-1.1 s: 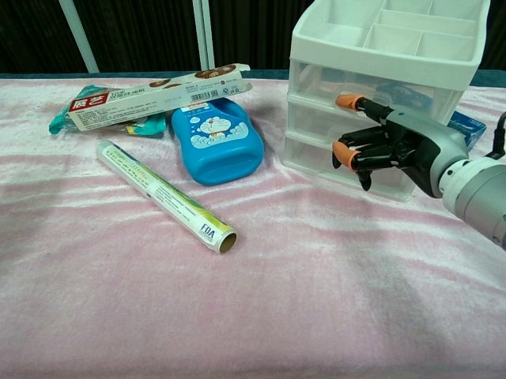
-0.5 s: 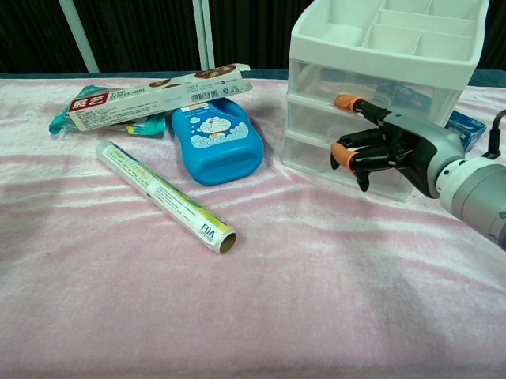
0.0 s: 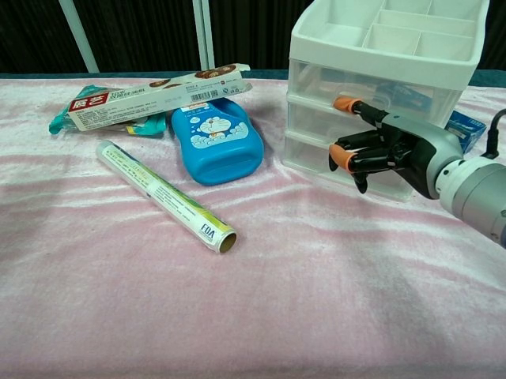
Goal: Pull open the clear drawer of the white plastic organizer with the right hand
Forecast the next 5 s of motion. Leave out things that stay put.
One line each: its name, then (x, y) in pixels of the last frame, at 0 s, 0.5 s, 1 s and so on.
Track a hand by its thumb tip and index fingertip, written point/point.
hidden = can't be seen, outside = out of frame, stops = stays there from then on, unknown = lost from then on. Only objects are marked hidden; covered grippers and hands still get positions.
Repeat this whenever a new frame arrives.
clear plastic drawer: (379, 81) (377, 81) (372, 84) (361, 92) (350, 100) (344, 110) (338, 118) (332, 126) (330, 129) stops
white plastic organizer: (383, 88) (381, 88) (379, 90) (377, 92) (372, 96) stops
five-fingered robot hand: (331, 147)/(334, 103) (333, 143)/(332, 103) (330, 144)/(324, 105) (317, 158)/(308, 114) (308, 171)/(296, 124) (304, 185)/(291, 133) (302, 199)/(286, 144) (298, 210)/(281, 153) (298, 223)/(279, 167) (316, 244)/(293, 191) (381, 258)/(353, 205)

